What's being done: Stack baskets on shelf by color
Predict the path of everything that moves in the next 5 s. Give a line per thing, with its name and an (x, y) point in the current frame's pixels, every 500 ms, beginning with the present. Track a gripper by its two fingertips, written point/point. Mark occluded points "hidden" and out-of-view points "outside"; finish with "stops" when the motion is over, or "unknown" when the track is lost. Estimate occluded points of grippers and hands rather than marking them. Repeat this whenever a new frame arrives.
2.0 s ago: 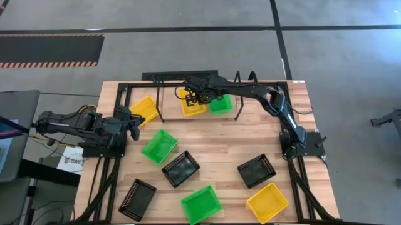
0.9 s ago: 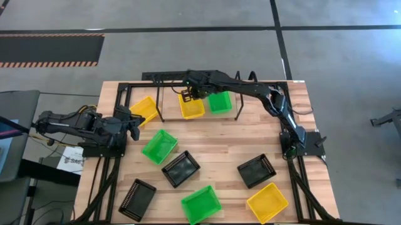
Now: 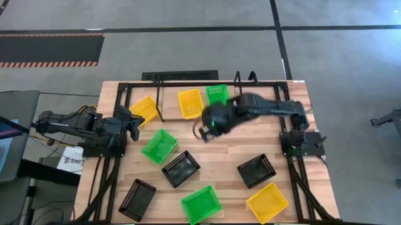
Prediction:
robot's right gripper: (213, 132)/(217, 130) (224, 171)/(228, 170) (246, 194)/(251, 194) (244, 184)/(248, 184) (256, 155)/(260, 155) (248, 150)/(250, 147) (250, 159)/(250, 156) (253, 165)/(254, 162) (249, 165)/(250, 162) stops

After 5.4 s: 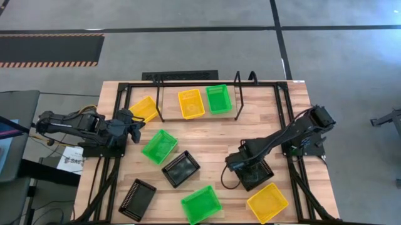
black plastic basket: (254, 173) (254, 174) (254, 173) (255, 175) (256, 176) (256, 176) (256, 175) (244, 173) (215, 151) (223, 154) (211, 149)
robot's right gripper: (247, 165)/(246, 162) (248, 169)/(248, 162) (250, 170)/(249, 162) (249, 170)/(248, 162) (248, 170)/(247, 163) (250, 170)/(249, 162) (251, 168)/(251, 161) (246, 162)/(246, 162) (220, 144)/(220, 144) (229, 147)/(229, 147) (219, 146)/(219, 146)

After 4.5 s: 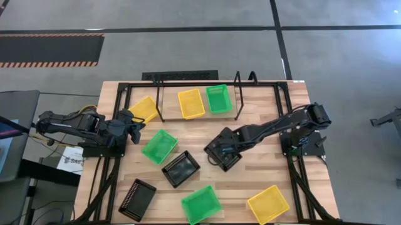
black plastic basket: (223, 154) (211, 149) (206, 146) (204, 146) (206, 146) (213, 148) (207, 149) stops
robot's right gripper: (229, 147)/(229, 147) (219, 146)/(219, 146) (213, 143)/(213, 143) (210, 142)/(211, 142) (213, 143)/(215, 142) (223, 147)/(225, 146) (212, 141)/(214, 140) (239, 177)/(242, 176) (250, 205)/(259, 206) (247, 214)/(259, 214) (252, 213)/(263, 213)

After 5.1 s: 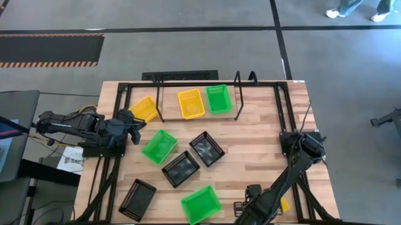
yellow plastic basket: (268, 204) (269, 204) (269, 211) (247, 167) (224, 122) (202, 77) (194, 99) (194, 101) (196, 100) stops
robot's right gripper: (251, 211)/(263, 211) (248, 211)/(259, 210) (249, 212)/(250, 212) (232, 174)/(232, 174) (201, 109)/(201, 109) (197, 95)/(197, 95) (193, 112)/(193, 112) (191, 112)/(191, 112) (195, 112)/(195, 111) stops

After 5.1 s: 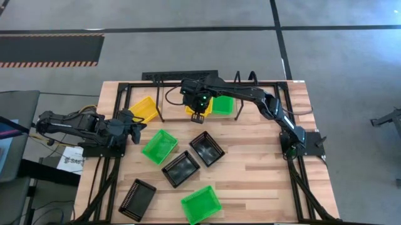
robot's left gripper: (146, 125)/(146, 125) (146, 125)/(146, 125) (146, 125)/(146, 125) (146, 125)/(146, 125) (146, 125)/(146, 125) (146, 125)/(146, 125) (146, 125)/(146, 125) (146, 124)/(146, 124) (139, 122)/(139, 122) (132, 102)/(132, 102) (138, 109)/(138, 109)
robot's right gripper: (196, 113)/(196, 113) (196, 113)/(196, 111) (191, 109)/(191, 107) (196, 119)/(196, 119) (196, 120)/(196, 120) (201, 120)/(201, 120) (204, 115)/(204, 115) (214, 105)/(214, 105) (224, 100)/(224, 100) (233, 98)/(233, 98) (241, 104)/(241, 104)

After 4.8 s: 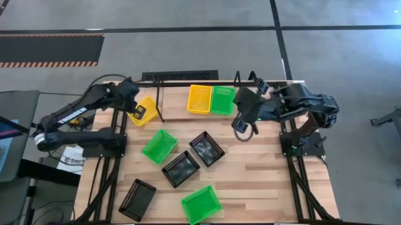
robot's left gripper: (135, 107)/(135, 107) (139, 107)/(139, 107) (135, 102)/(139, 104) (135, 106)/(140, 109) (131, 100)/(136, 102) (132, 99)/(137, 101) (130, 103)/(135, 105) (134, 95)/(140, 95) (134, 98)/(138, 99) (123, 107)/(126, 108) (121, 113)/(121, 113)
robot's right gripper: (235, 101)/(235, 101) (248, 111)/(248, 111) (248, 112)/(248, 112) (248, 112)/(248, 112) (248, 112)/(248, 112) (248, 113)/(248, 113) (251, 122)/(251, 122) (251, 125)/(251, 125) (252, 130)/(252, 129) (249, 123)/(249, 123) (238, 118)/(239, 117)

